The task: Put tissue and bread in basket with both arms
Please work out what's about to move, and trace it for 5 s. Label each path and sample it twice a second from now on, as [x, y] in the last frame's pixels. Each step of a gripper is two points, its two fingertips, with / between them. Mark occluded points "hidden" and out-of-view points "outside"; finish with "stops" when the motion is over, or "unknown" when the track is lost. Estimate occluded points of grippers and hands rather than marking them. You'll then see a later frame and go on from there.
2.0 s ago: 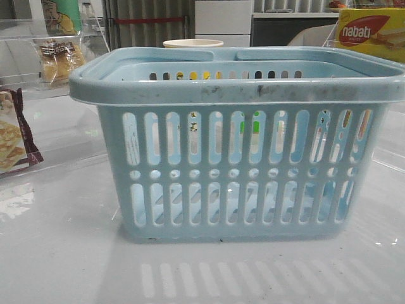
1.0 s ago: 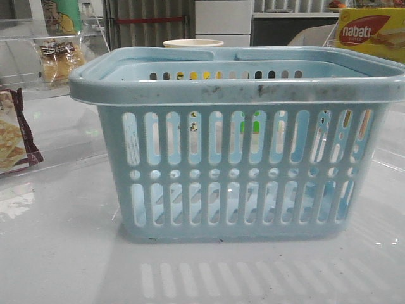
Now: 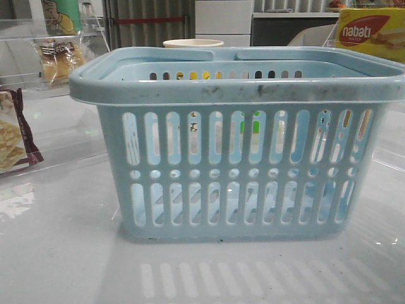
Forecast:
small black tissue pack: hidden hidden hidden hidden hidden hidden hidden hidden [278, 44] [276, 175] [308, 196]

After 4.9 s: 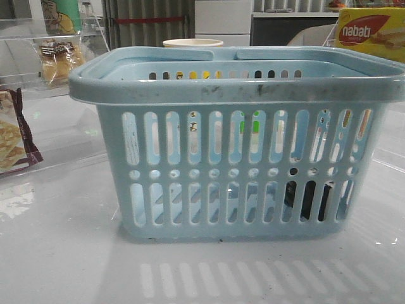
bread in clear wrapper: [61, 61] [61, 61] [61, 61] [61, 61] [61, 61] [62, 61] [61, 51] hidden hidden [199, 99] [194, 154]
left gripper: outside outside outside [4, 45]/[44, 49] [21, 62]/[69, 66] [34, 67]/[72, 68] [37, 51]/[53, 53] outside outside [178, 46]/[202, 52] outside

